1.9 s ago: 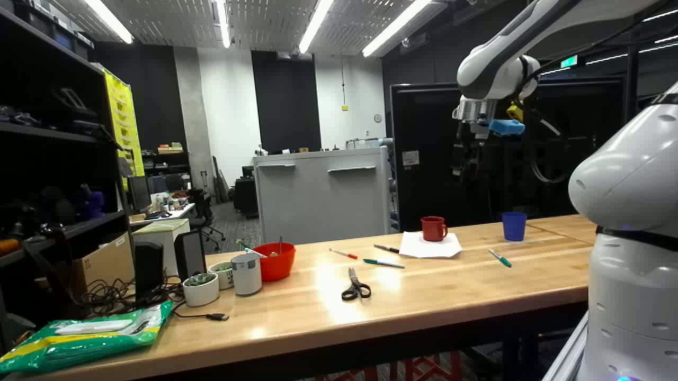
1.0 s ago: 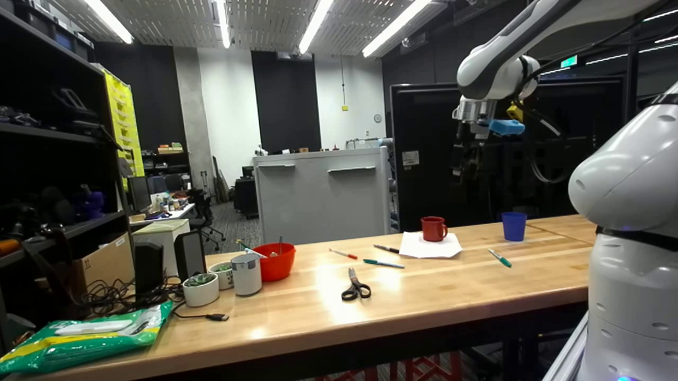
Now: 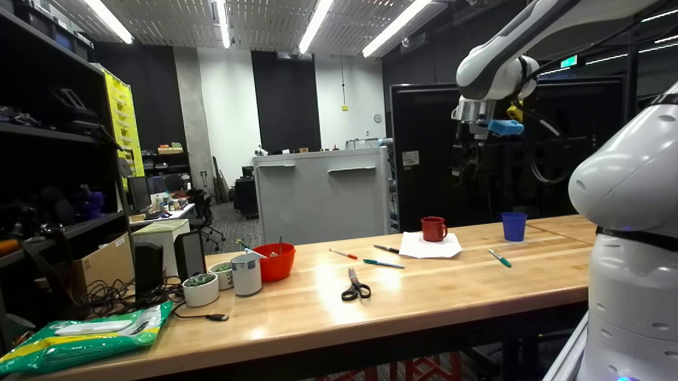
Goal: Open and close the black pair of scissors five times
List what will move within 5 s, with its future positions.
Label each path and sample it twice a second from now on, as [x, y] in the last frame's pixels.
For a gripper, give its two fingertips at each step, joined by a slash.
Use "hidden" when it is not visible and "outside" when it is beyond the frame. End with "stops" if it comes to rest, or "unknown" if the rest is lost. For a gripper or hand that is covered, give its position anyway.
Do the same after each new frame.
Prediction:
gripper: [469, 180]/[456, 185] [453, 192]/[438, 198] [437, 206]/[419, 212] [437, 206]/[419, 212] [420, 218]/[399, 224] [406, 229]/[381, 236] [397, 233]/[371, 241] [397, 234]/[371, 242] [388, 245]/[358, 253] [377, 249]/[347, 258] [378, 252]/[348, 261]

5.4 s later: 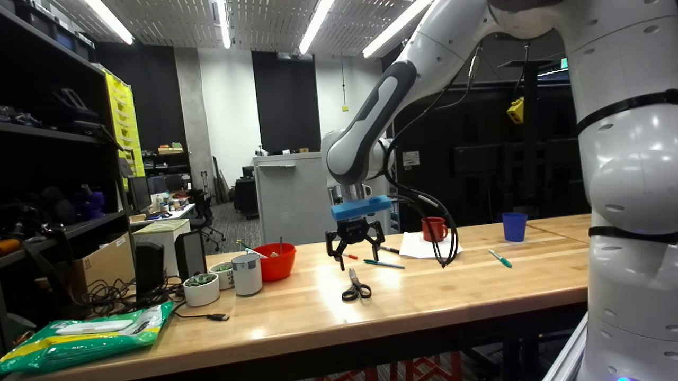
gripper: [375, 261]/[344, 270] [367, 270]/[344, 277] [360, 281]/[341, 287] [363, 286]/[343, 293] stops

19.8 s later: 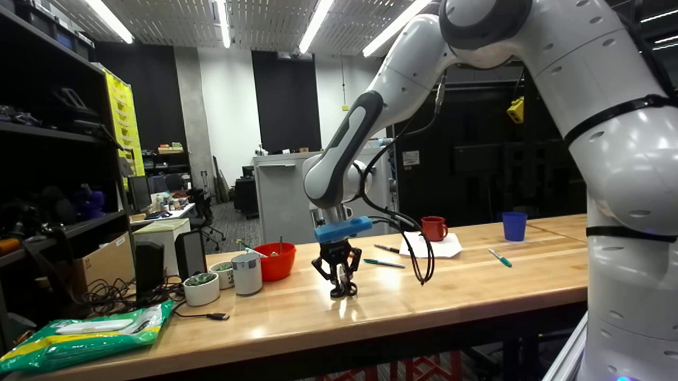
gripper: [349, 291]/[340, 294] [349, 291]/[340, 294] [350, 290]/[340, 294] [349, 291]/[340, 294] [349, 290]/[337, 295] [348, 285]/[337, 289] [351, 272]/[339, 276] [367, 250]/[342, 259] [375, 232]/[347, 239] [379, 209]/[352, 215] [379, 198]/[353, 204]

